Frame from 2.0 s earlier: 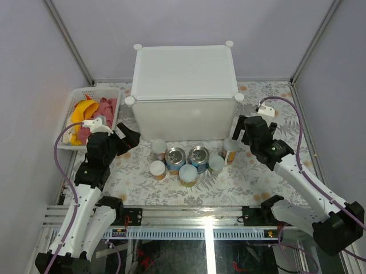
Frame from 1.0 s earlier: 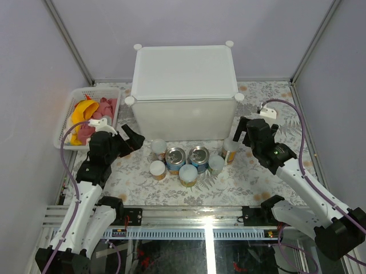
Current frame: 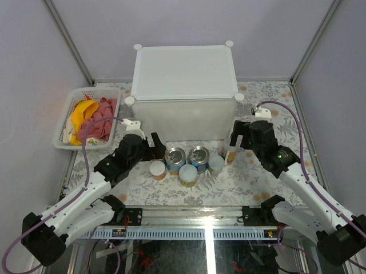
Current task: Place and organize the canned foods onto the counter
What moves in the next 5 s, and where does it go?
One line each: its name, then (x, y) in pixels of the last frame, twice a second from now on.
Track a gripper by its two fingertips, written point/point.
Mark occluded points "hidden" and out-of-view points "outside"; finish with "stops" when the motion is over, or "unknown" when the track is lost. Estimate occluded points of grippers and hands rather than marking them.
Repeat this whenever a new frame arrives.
tall can with white spoon: (229, 151) (229, 151) (229, 151) (229, 151) (229, 151) (229, 151) (231, 154) (231, 151) (228, 139) (221, 122) (214, 105)
robot's right gripper: (231, 135)/(252, 136) (224, 140)/(244, 140) (225, 141)/(245, 142) (222, 143)/(242, 143) (222, 147)/(240, 146) (223, 146)/(237, 144) (223, 150)/(237, 146) (223, 147)/(238, 141) (221, 135)/(235, 128) (216, 117)/(231, 109) (208, 99)/(223, 90)

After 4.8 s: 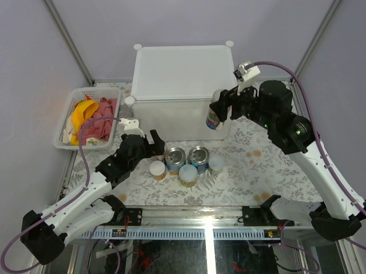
tall can with white spoon: (216, 110) (211, 94) (211, 78) (215, 63) (218, 52) (217, 45) stops
robot's left gripper: (146, 145)/(165, 142) (145, 145)/(164, 143) (145, 146)/(164, 144) (146, 147)/(164, 144) (148, 148)/(166, 146) (149, 148)/(167, 146) (149, 148)/(167, 146) (150, 149)/(168, 146) stops
robot's right gripper: (210, 104)/(225, 95) (203, 88)/(219, 78) (198, 71)/(215, 62) (204, 54)/(221, 48) (209, 41)/(226, 37) (209, 35)/(225, 30) (209, 33)/(225, 29) (207, 31)/(225, 26) (210, 29)/(229, 24) (212, 32)/(232, 26) (206, 55)/(228, 46)

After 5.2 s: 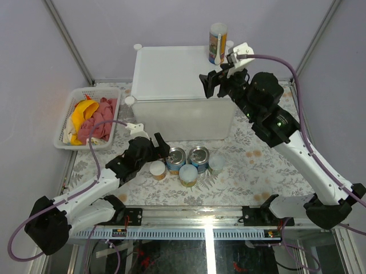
tall can with blue spoon: (160, 151) (158, 152) (157, 154) (157, 149) (165, 138) (175, 132) (181, 134) (184, 136) (185, 137) (183, 137) (181, 140)
robot's left gripper: (153, 151)/(169, 147) (152, 148)/(164, 146) (151, 150)/(163, 149) (151, 143)/(165, 144) (159, 130)/(172, 134) (170, 123)/(182, 128) (177, 124)/(188, 131) (183, 128)/(192, 136) (182, 127)/(191, 136) (181, 127)/(190, 135) (180, 121)/(192, 131)
robot's right gripper: (200, 75)/(220, 65) (193, 111)/(210, 101) (194, 120)/(210, 111) (192, 132)/(206, 120) (188, 148)/(198, 133) (185, 152)/(193, 135) (181, 150)/(190, 133) (176, 146)/(184, 128) (175, 144)/(183, 128) stops

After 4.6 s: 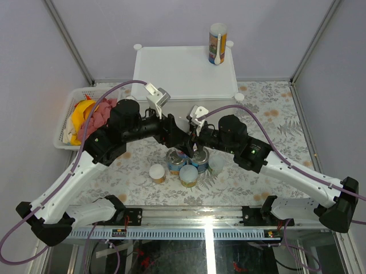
tall can with blue spoon: (182, 138) (181, 140) (181, 140) (181, 120) (190, 92) (209, 68) (218, 60) (220, 61) stops
robot's left gripper: (180, 127)/(190, 135) (178, 118)/(191, 128) (164, 109)/(180, 117) (144, 108)/(162, 110) (143, 112)/(161, 113) (143, 117)/(160, 118) (146, 121)/(162, 123) (148, 123)/(165, 125) (149, 123)/(166, 125) stops
robot's right gripper: (173, 144)/(181, 128) (173, 147)/(181, 132) (175, 147)/(183, 132) (172, 127)/(182, 111) (179, 94)/(193, 81) (201, 64)/(218, 56) (211, 58)/(228, 53) (211, 59)/(228, 54) (211, 60)/(228, 55) (211, 59)/(230, 54) (211, 54)/(231, 49)

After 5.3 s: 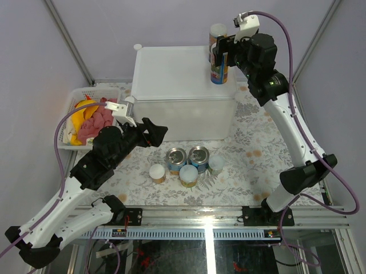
robot's left gripper: (151, 125)/(168, 127) (149, 126)/(166, 128) (145, 128)/(162, 128) (143, 134)/(160, 132) (147, 143)/(163, 141) (145, 147)/(160, 145) (143, 149)/(159, 146) (140, 151)/(156, 147) stops
robot's right gripper: (214, 49)/(235, 43) (217, 42)/(239, 35) (192, 67)/(213, 53) (169, 66)/(182, 59) (158, 74)/(166, 75) (157, 88)/(166, 89) (172, 130)/(186, 125) (186, 143)/(204, 136) (192, 152)/(210, 144) (191, 161)/(208, 153) (190, 159)/(207, 150)

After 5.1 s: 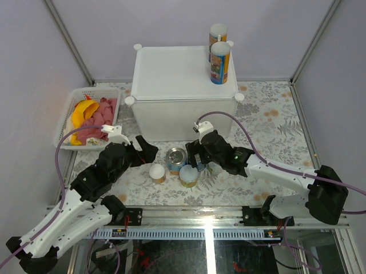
blue pull-tab soup can: (197, 158) (197, 158) (197, 157) (197, 157) (197, 157) (198, 157) (200, 157) (197, 147) (188, 125) (176, 101) (169, 84)
robot's left gripper: (141, 151)/(158, 148) (141, 151)/(158, 149) (140, 151)/(158, 148) (141, 151)/(158, 148) (141, 150)/(159, 148) (141, 150)/(159, 148) (141, 149)/(159, 147) (142, 146)/(159, 144) (143, 142)/(161, 140) (144, 134)/(161, 133) (142, 121)/(159, 121)
robot's right gripper: (189, 158)/(206, 149) (188, 157)/(205, 148) (193, 161)/(210, 151) (193, 163)/(210, 153) (190, 160)/(205, 150) (191, 160)/(206, 149) (195, 162)/(209, 149) (191, 153)/(206, 140) (180, 127)/(198, 112) (166, 107)/(184, 92) (160, 87)/(179, 73)

